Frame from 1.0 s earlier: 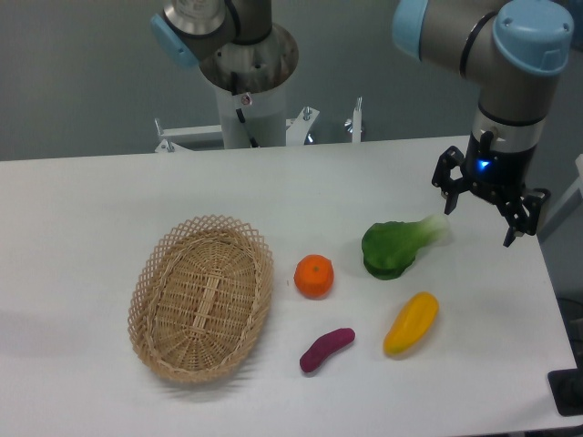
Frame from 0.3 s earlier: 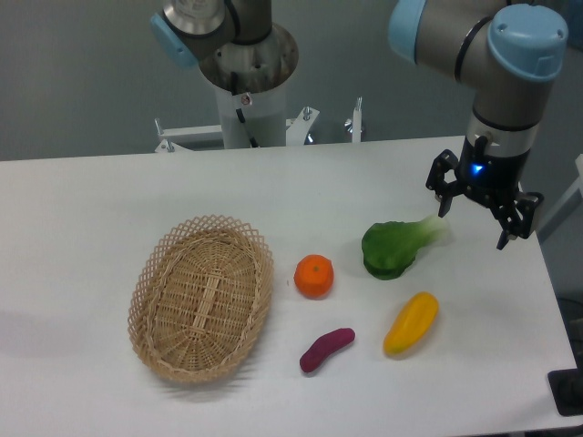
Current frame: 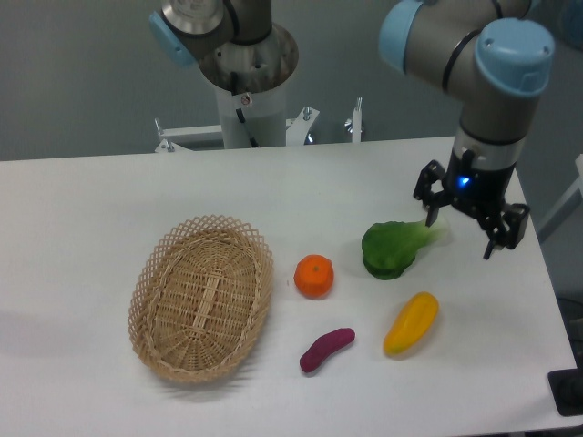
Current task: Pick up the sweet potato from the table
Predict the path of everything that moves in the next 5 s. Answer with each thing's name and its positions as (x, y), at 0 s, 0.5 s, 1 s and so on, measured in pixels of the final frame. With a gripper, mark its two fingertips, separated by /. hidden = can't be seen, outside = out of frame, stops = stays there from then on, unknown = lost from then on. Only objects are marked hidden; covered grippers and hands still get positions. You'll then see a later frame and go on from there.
purple sweet potato: (327, 350) (327, 350) (327, 350) (327, 350) (327, 350) (327, 350) (334, 348) (384, 329) (430, 310) (451, 281) (465, 261)
gripper: (489, 250)/(435, 221) (439, 300)/(388, 270) (380, 350)/(337, 318) (344, 365)/(307, 330) (331, 373)/(296, 339) (325, 369)/(302, 347) (323, 364)/(311, 352) (365, 364)/(350, 352) (435, 317)/(417, 305) (461, 276)/(443, 264) (462, 274)/(444, 262)

